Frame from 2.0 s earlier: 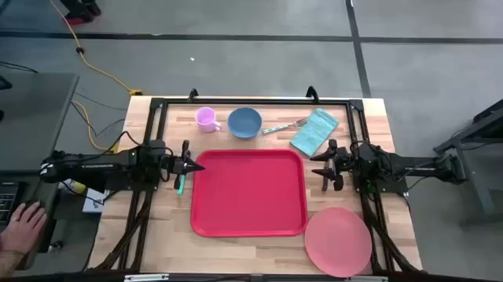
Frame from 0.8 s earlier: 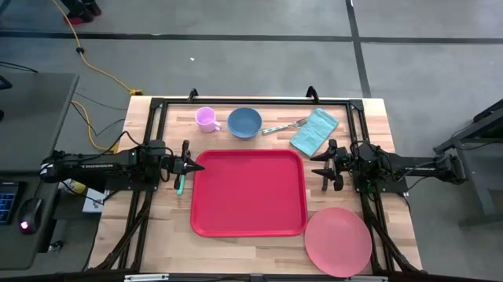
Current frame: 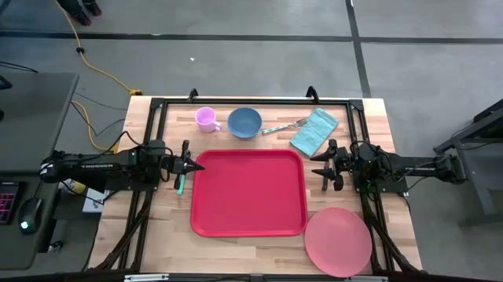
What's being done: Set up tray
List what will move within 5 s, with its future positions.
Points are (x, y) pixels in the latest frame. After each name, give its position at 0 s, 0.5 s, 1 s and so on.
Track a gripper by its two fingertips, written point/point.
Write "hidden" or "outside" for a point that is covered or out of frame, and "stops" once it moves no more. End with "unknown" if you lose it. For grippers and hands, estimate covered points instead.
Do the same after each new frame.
robot's left gripper: (204, 168)/(204, 170) (204, 169)/(204, 170) (205, 168)/(204, 170) (205, 164)/(205, 165) (205, 156)/(205, 157) (203, 157)/(203, 158) (203, 156)/(203, 158) (196, 159)/(196, 161) (187, 146)/(187, 148) (181, 135)/(182, 137) (181, 135)/(182, 136)
robot's right gripper: (310, 171)/(310, 161) (310, 171)/(310, 161) (310, 161)/(311, 150) (310, 162)/(310, 155) (321, 150)/(318, 143) (315, 134)/(318, 125) (305, 122)/(310, 112) (273, 122)/(278, 113) (237, 115)/(240, 106) (220, 125)/(224, 118) (215, 129)/(219, 120)

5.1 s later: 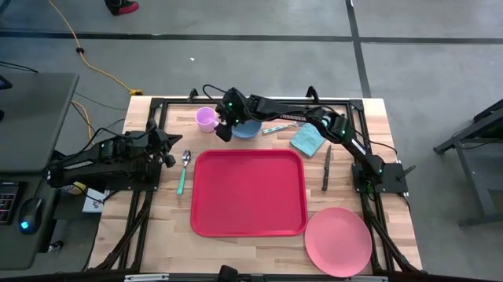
lilac mug: (207, 120) (207, 120) (207, 120) (206, 120) (204, 118) (205, 106) (222, 105) (255, 129) (275, 137) (293, 135) (287, 156)
robot's right gripper: (214, 128)/(218, 118) (214, 125)/(219, 114) (212, 135)/(217, 125) (213, 130)/(215, 125) (214, 126)/(214, 125) (213, 111)/(213, 110) (234, 114)/(235, 113) (272, 139)/(272, 137) (288, 147)/(289, 146) (299, 146)/(300, 145) (293, 168)/(294, 167)

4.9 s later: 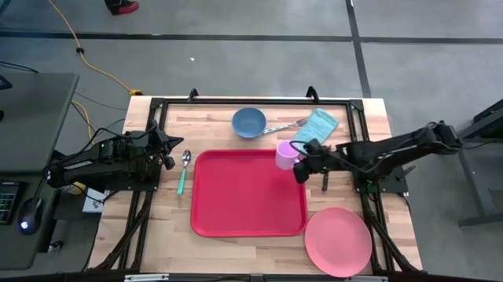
robot's right gripper: (293, 165)/(294, 164) (291, 167)/(292, 166) (294, 170)/(295, 170) (292, 174)/(296, 170) (289, 166)/(296, 160) (318, 144)/(325, 138) (339, 157)/(346, 149) (348, 188)/(354, 180) (335, 195)/(341, 189) (329, 204)/(335, 200) (329, 207)/(335, 202)

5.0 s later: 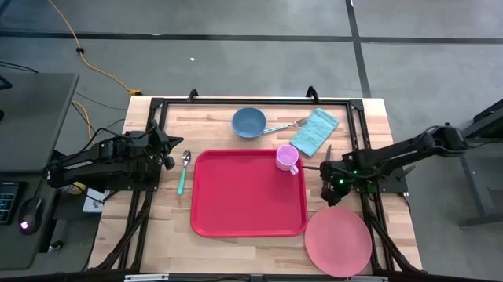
pink plate: (338, 242) (338, 242) (337, 244) (334, 247) (332, 248) (332, 248) (331, 249) (328, 249) (325, 251) (323, 254) (320, 257)
robot's right gripper: (329, 207)/(335, 202) (325, 213)/(330, 208) (326, 216)/(331, 211) (327, 218)/(332, 213) (328, 217)/(334, 212) (327, 219)/(334, 214) (330, 220)/(334, 217) (332, 218)/(332, 218) (332, 222)/(332, 222) (344, 227)/(344, 227) (335, 219)/(335, 219)

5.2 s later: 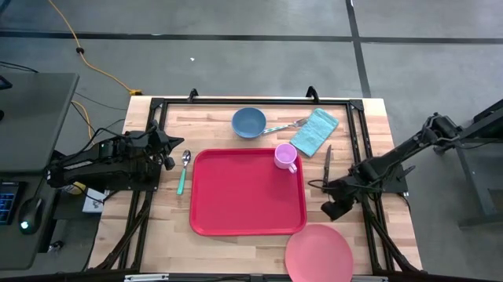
pink plate: (319, 258) (319, 258) (319, 258) (319, 258) (316, 258) (315, 258) (320, 265) (308, 254) (277, 217) (254, 190) (240, 197)
robot's right gripper: (331, 222)/(334, 220) (330, 230)/(338, 226) (331, 235)/(339, 231) (330, 239)/(339, 236) (334, 239)/(337, 238) (338, 240)/(338, 240) (344, 249)/(344, 249) (334, 243)/(334, 243) (304, 211)/(304, 211) (282, 189)/(282, 189) (266, 196)/(266, 196)

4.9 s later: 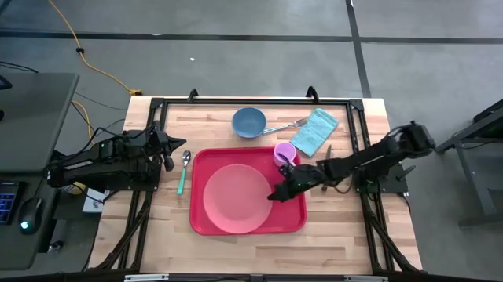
pink plate: (238, 199) (246, 189) (262, 196) (267, 198) (267, 196) (268, 193) (266, 195) stops
robot's right gripper: (267, 198)/(267, 198) (272, 191)/(272, 191) (290, 192)/(290, 192) (296, 193)/(296, 193) (295, 187)/(295, 187) (295, 187)/(295, 187) (293, 187)/(293, 187) (289, 187)/(293, 186) (286, 192)/(293, 190) (290, 177)/(293, 175) (306, 108)/(309, 104)

